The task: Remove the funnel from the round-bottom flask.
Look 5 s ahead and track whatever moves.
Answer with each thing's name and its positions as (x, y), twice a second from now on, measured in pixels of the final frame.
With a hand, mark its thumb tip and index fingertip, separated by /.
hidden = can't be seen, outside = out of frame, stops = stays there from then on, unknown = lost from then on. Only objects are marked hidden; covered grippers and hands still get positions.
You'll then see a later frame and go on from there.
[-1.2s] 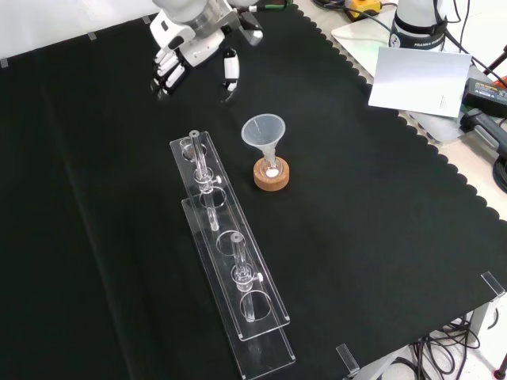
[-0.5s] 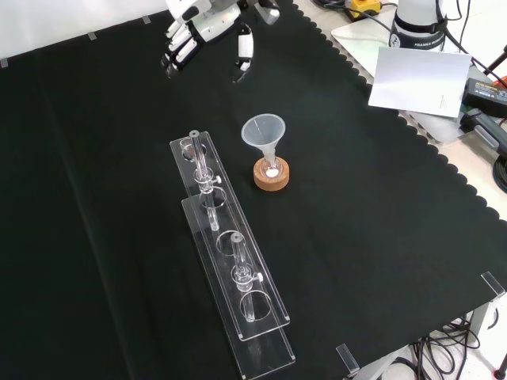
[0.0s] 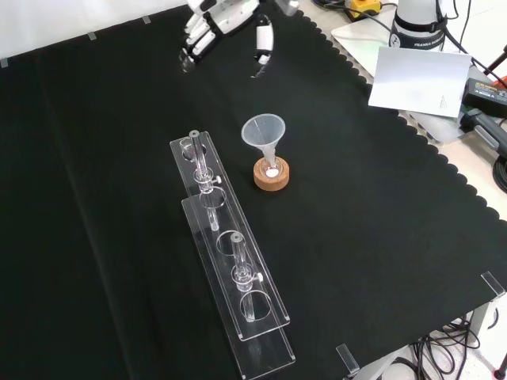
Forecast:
translucent plastic funnel: (265, 135) (265, 135) (265, 135) (265, 135) (265, 135) (265, 135) (265, 135) (267, 132) (270, 128) (271, 122) (273, 112)
white five-fingered robot hand: (255, 76)/(187, 69) (283, 92)/(213, 93) (300, 106)/(229, 113) (305, 118)/(235, 127) (306, 126)/(238, 138) (305, 134)/(238, 147) (298, 138)/(235, 151) (296, 136)/(240, 145) (294, 133)/(243, 139) (295, 127)/(243, 132) (298, 118)/(244, 122)

